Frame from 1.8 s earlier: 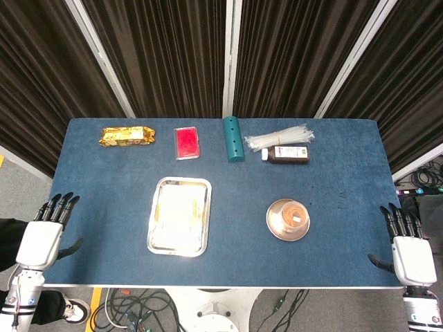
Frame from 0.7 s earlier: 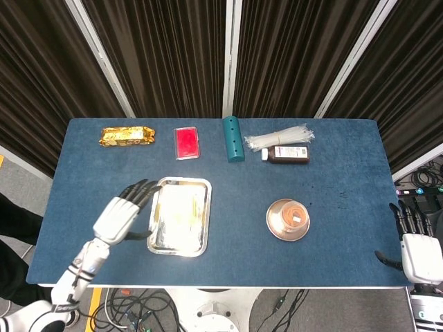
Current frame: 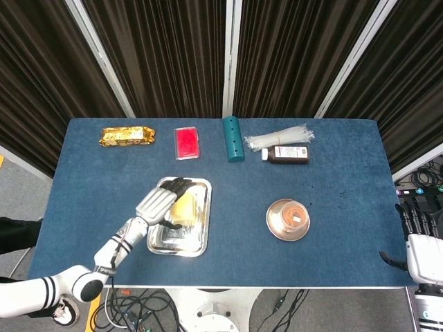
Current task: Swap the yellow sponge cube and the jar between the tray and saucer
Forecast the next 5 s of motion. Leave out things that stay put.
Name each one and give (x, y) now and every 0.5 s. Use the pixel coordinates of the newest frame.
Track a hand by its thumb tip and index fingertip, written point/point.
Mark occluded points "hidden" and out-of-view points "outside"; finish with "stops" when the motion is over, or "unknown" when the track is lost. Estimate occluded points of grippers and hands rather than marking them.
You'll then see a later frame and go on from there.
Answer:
yellow sponge cube: (183, 210) (183, 210) (184, 208) (198, 202) (229, 194) (242, 200) (248, 198) stops
left robot hand: (182, 226)/(196, 184) (185, 224)/(198, 184) (190, 220)/(201, 185) (205, 210)/(216, 184) (237, 203)/(251, 178) (250, 209)/(264, 185) (250, 209)/(267, 184) (204, 204)/(216, 175) (151, 208)/(156, 173) (115, 224)/(115, 186) (101, 230)/(98, 192)
right robot hand: (380, 252)/(395, 204) (381, 253)/(397, 205) (382, 253)/(399, 206) (385, 253)/(403, 206) (390, 254)/(411, 207) (399, 255)/(422, 209) (400, 255)/(423, 210) (383, 253)/(398, 205) (351, 245)/(356, 197) (312, 233)/(307, 188) (295, 234)/(288, 190)

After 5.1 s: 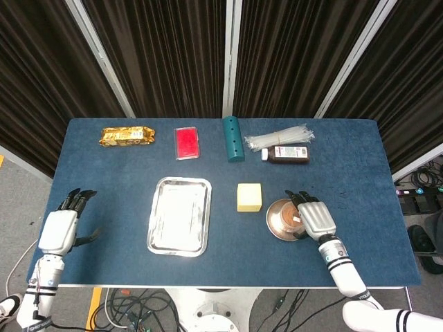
yellow sponge cube: (249, 197) (249, 197) (249, 197) (249, 197) (249, 197) (249, 197) (249, 197) (250, 197) (283, 207) (292, 215) (292, 215)
clear jar with orange contents: (293, 217) (293, 217) (260, 221) (236, 226) (226, 228) stops
left robot hand: (100, 230)/(97, 192) (94, 231)/(91, 194) (89, 232)/(82, 195) (84, 233)/(76, 197) (80, 234)/(73, 198) (82, 234)/(74, 198) (84, 234)/(78, 198) (86, 236)/(79, 199) (90, 235)/(85, 199) (92, 235)/(86, 198) (109, 234)/(109, 197)
right robot hand: (293, 234)/(285, 191) (289, 231)/(284, 201) (262, 236)/(251, 206) (239, 240)/(223, 213) (231, 241)/(210, 208) (248, 226)/(228, 184) (255, 216)/(236, 175) (250, 209)/(238, 183) (281, 219)/(273, 195) (293, 228)/(283, 201) (305, 220)/(299, 180)

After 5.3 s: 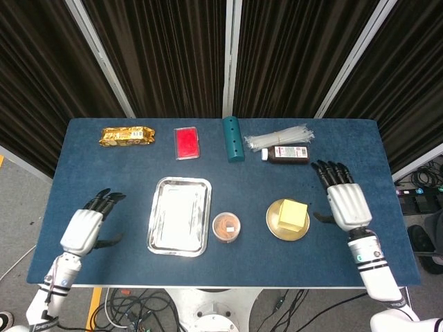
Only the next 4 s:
clear jar with orange contents: (226, 228) (226, 228) (226, 228) (226, 228) (227, 228) (199, 212) (190, 210) (187, 207) (187, 207)
left robot hand: (123, 234)/(126, 196) (201, 244)/(219, 207) (226, 247)/(254, 218) (226, 246)/(252, 221) (228, 243)/(246, 223) (202, 226)/(216, 206) (194, 224)/(207, 203) (181, 223)/(196, 189) (123, 224)/(122, 182)
right robot hand: (314, 214)/(311, 163) (363, 195)/(395, 147) (377, 199)/(407, 149) (377, 201)/(407, 151) (377, 199)/(406, 150) (372, 199)/(401, 150) (370, 200)/(397, 151) (371, 203)/(398, 154) (382, 230)/(410, 184)

